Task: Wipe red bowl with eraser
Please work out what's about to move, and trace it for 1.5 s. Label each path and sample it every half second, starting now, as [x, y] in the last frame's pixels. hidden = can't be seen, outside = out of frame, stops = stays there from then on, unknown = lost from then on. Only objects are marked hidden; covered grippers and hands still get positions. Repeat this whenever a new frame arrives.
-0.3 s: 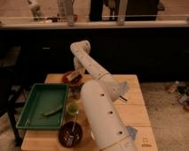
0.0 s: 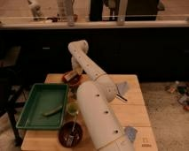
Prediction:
rectangular whiteboard eraser: [71, 76] [70, 76] [72, 77] [74, 78]

